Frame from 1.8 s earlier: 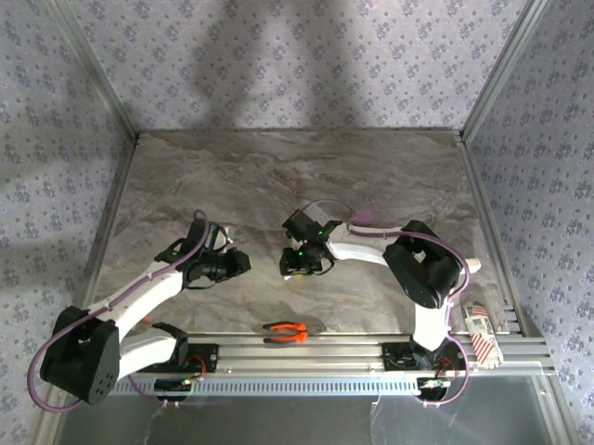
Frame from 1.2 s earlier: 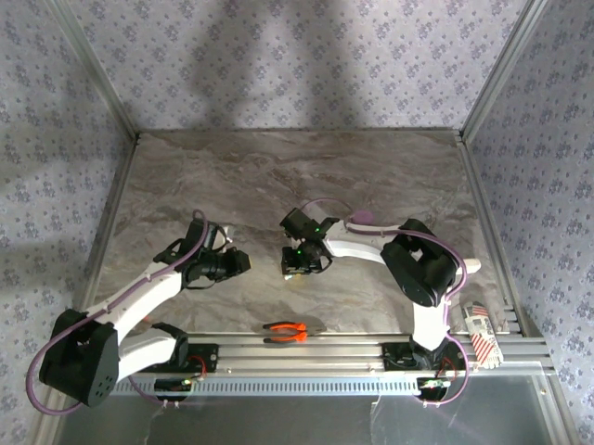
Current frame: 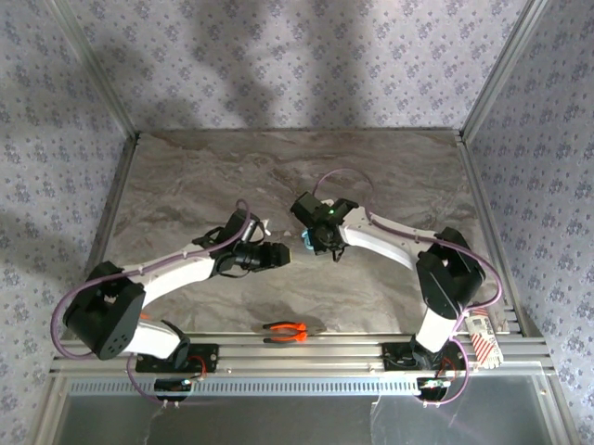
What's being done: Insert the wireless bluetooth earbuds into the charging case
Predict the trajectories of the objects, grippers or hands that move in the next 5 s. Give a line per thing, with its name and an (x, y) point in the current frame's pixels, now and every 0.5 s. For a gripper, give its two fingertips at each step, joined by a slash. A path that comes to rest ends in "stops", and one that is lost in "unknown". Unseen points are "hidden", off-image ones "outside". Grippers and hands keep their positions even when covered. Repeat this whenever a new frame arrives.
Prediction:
robot's left gripper: (276, 262)/(289, 259) (266, 250)/(290, 240) (257, 251)/(280, 240) (256, 253)/(278, 241) (256, 253)/(278, 241) (256, 253)/(278, 241) (256, 253)/(278, 241) (256, 253)/(279, 241) (256, 253)/(279, 241) (256, 253)/(279, 241) (259, 245)/(282, 234)
robot's right gripper: (329, 243)/(332, 242) (326, 231)/(329, 230) (318, 232)/(320, 231) (317, 232)/(319, 230) (317, 233)/(320, 232) (320, 236)/(322, 234) (321, 238)/(323, 236) (318, 241)/(323, 239) (318, 244)/(324, 240) (316, 239)/(323, 235) (325, 234)/(338, 230)

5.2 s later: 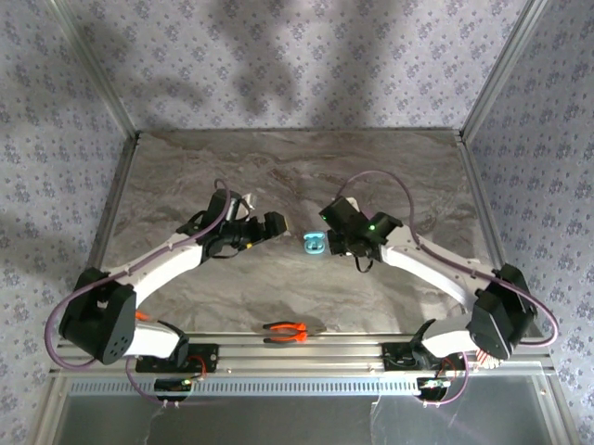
robot's left gripper: (261, 237)/(285, 227) (274, 214)/(299, 206) (287, 202)/(311, 194) (297, 207)/(310, 203) (303, 209)/(309, 207) (301, 224)/(307, 222) (301, 226)/(307, 224) (308, 229)/(309, 228) (312, 236)/(313, 236) (297, 233)/(303, 232) (260, 232)/(275, 230)
robot's right gripper: (336, 241)/(351, 238) (355, 254)/(374, 257) (352, 267)/(366, 272) (351, 268)/(352, 269) (331, 259)/(331, 259) (325, 254)/(326, 254) (325, 248)/(325, 248) (326, 246)/(326, 246) (327, 246)/(327, 246) (334, 245)/(338, 247) (318, 245)/(341, 245)

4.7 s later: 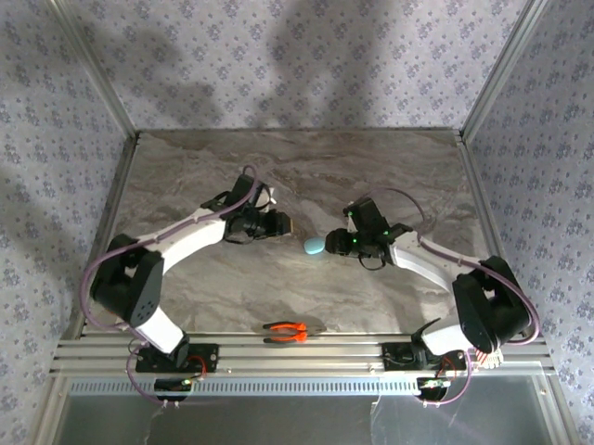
light-blue charging case: (315, 246) (315, 246) (315, 246) (316, 247) (318, 247) (320, 248) (323, 246) (323, 233) (321, 226) hidden (320, 226)
robot's left gripper: (282, 231)/(291, 229) (243, 235)/(265, 231) (221, 238)/(248, 231) (217, 245)/(244, 236) (219, 246)/(245, 236) (220, 246)/(246, 236) (220, 246)/(246, 236) (220, 246)/(247, 236) (221, 244)/(247, 234) (208, 219)/(237, 212) (184, 235)/(214, 227)
robot's right gripper: (329, 245)/(341, 247) (313, 247)/(341, 244) (303, 241)/(335, 234) (304, 243)/(329, 235) (307, 249)/(327, 242) (311, 249)/(328, 244) (314, 247)/(330, 243) (313, 228)/(328, 223) (309, 229)/(332, 220) (306, 219)/(338, 209) (331, 233)/(365, 224)

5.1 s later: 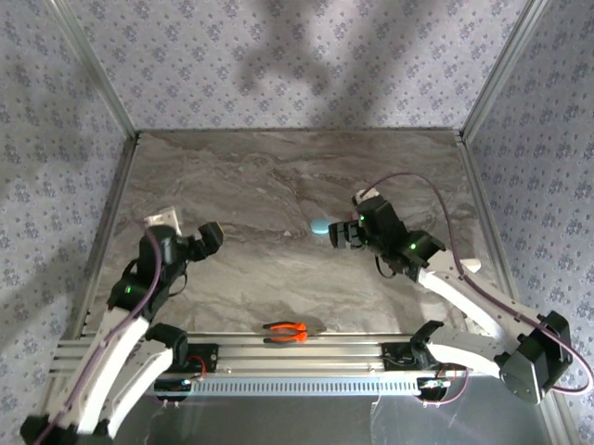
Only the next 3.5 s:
robot's left gripper: (184, 237)/(215, 226) (164, 230)/(192, 214) (153, 237)/(183, 224) (157, 231)/(187, 220) (158, 219)/(189, 211) (159, 218)/(190, 211) (168, 211)/(199, 208) (169, 213)/(200, 209)
robot's right gripper: (336, 228)/(371, 221) (392, 207)/(424, 217) (418, 221)/(449, 235) (414, 221)/(446, 233) (400, 213)/(433, 216) (397, 210)/(429, 211) stops

